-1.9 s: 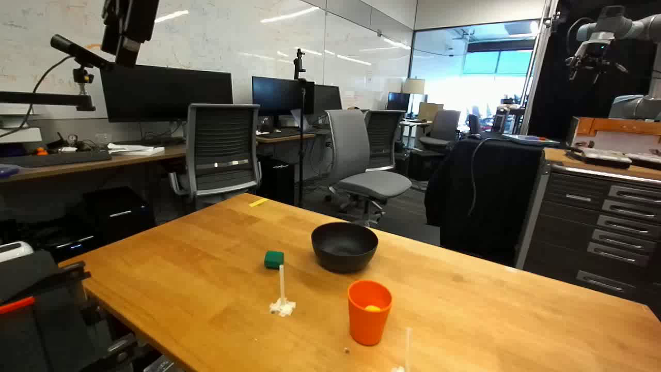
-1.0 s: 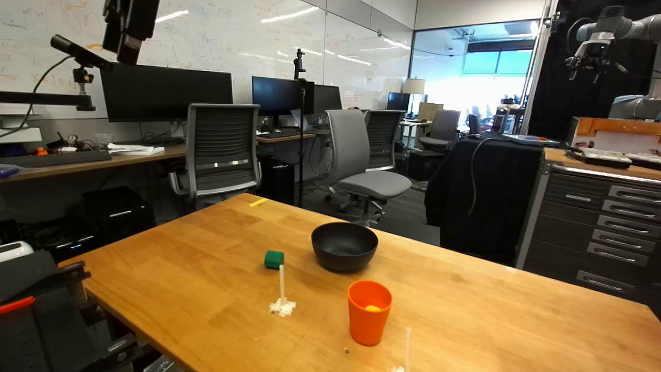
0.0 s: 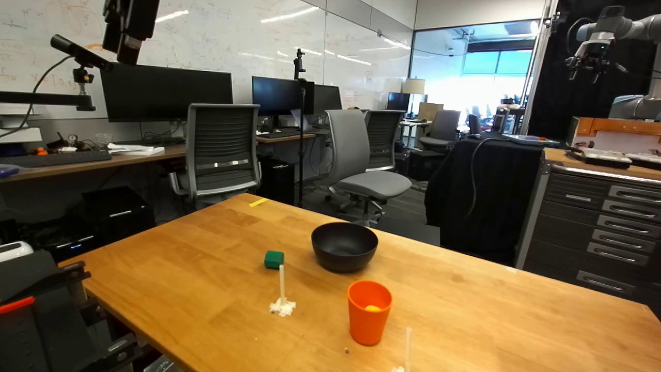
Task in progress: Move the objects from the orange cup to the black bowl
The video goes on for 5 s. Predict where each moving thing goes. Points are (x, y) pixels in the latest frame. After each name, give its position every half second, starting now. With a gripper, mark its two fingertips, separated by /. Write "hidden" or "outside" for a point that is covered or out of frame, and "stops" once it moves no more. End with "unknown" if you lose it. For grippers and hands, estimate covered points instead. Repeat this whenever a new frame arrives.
gripper: (129, 64)/(115, 53) (129, 64)/(115, 53) (129, 64)/(115, 53) (129, 64)/(115, 53) (129, 64)/(115, 53) (176, 68)/(167, 58) (215, 62)/(211, 49) (249, 70)/(247, 54) (295, 110)/(289, 88) (320, 160)/(313, 132) (333, 213)/(325, 177)

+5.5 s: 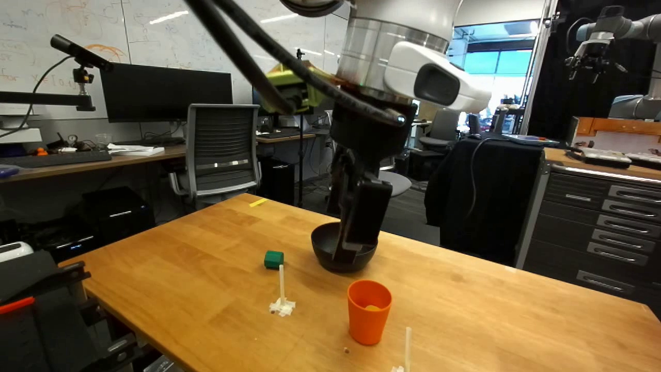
gripper: (342, 260)/(333, 215) (372, 294)/(364, 240) (373, 286)/(365, 238) (385, 278)/(375, 235) (371, 298)/(363, 254) (358, 318)/(354, 273) (360, 335)/(358, 287) (372, 341)/(368, 293) (361, 345)/(358, 298) (360, 345)/(357, 301) (358, 330)/(357, 311)

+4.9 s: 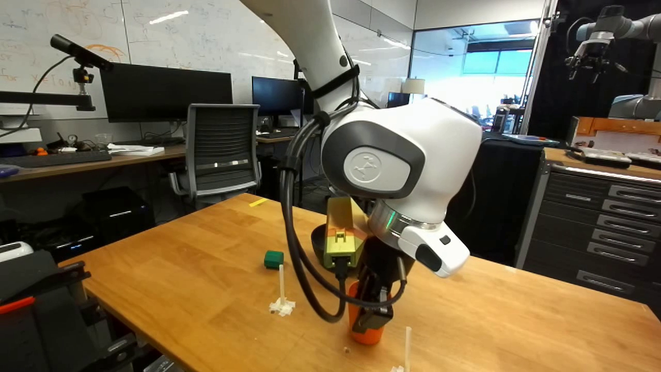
orange cup: (368, 312) (360, 304) (357, 301) (365, 286) (374, 270) (381, 255) (385, 237) (388, 220) (384, 215) (374, 229) (382, 228)
gripper: (359, 332)/(357, 309) (355, 319)/(355, 316) (352, 316)/(352, 313) (356, 301)/(356, 297) (363, 288)/(363, 285) (379, 266)/(379, 263) (386, 248)/(387, 245) (385, 227)/(386, 225) (380, 223)/(380, 221) (368, 238)/(368, 236) (377, 236)/(377, 234)

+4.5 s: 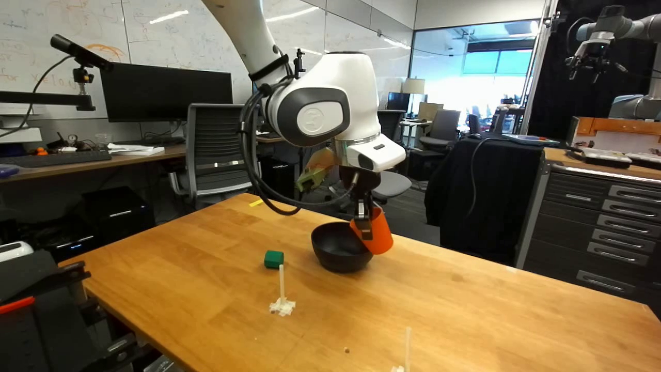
orange cup: (373, 230) (383, 227) (383, 224) (378, 223) (374, 231) (374, 235) (377, 228) (379, 224) (378, 221) (377, 215) (378, 207)
gripper: (368, 238)/(369, 237) (378, 236)/(378, 234) (379, 232)/(379, 230) (371, 230)/(371, 229) (368, 236)/(368, 235) (368, 244)/(368, 243) (371, 235)/(371, 234) (373, 233)/(373, 232) (372, 229)/(372, 228) (374, 226)/(374, 225) (383, 206)/(383, 205)

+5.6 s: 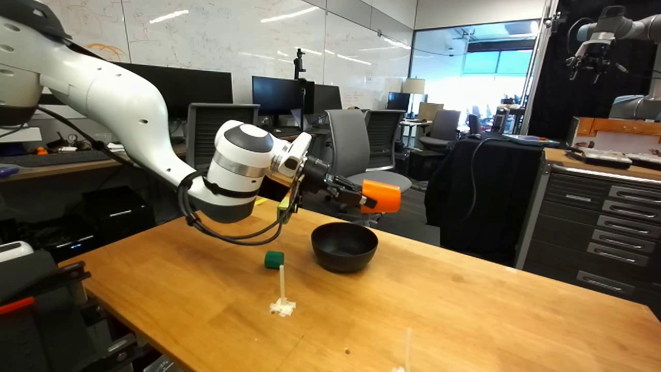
orange cup: (379, 197) (372, 203) (366, 207) (364, 209) (366, 212) (368, 212) (369, 210) (370, 211) (377, 215) stops
small yellow and white pieces: hidden hidden hidden (342, 230) (344, 244) (346, 251) stops
gripper: (375, 204)/(375, 203) (367, 210)/(367, 209) (361, 214)/(361, 213) (360, 215)/(359, 214) (361, 220)/(361, 220) (364, 218)/(363, 218) (365, 217)/(365, 216) (366, 217)/(366, 217) (371, 223)/(371, 222) stops

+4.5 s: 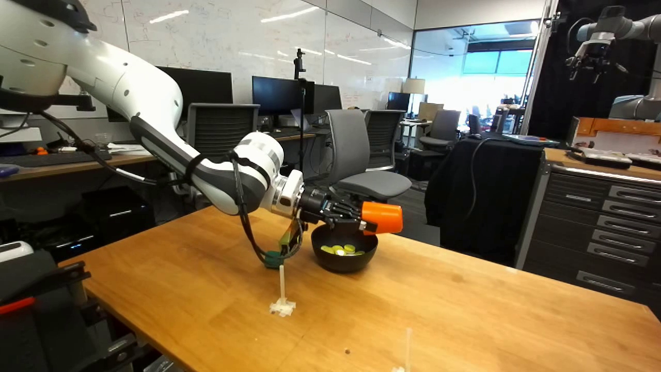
orange cup: (381, 218) (381, 215) (391, 208) (401, 200) (400, 194) (391, 192) (383, 190) (367, 192) (350, 193) (338, 198) (335, 205)
gripper: (376, 227)/(376, 226) (375, 225)/(375, 224) (383, 219)/(383, 217) (391, 212)/(392, 210) (387, 206)/(388, 204) (377, 198)/(377, 196) (369, 202)/(370, 200) (349, 208)/(350, 206) (330, 208)/(330, 206) (324, 209)/(324, 207) (315, 220)/(316, 217)

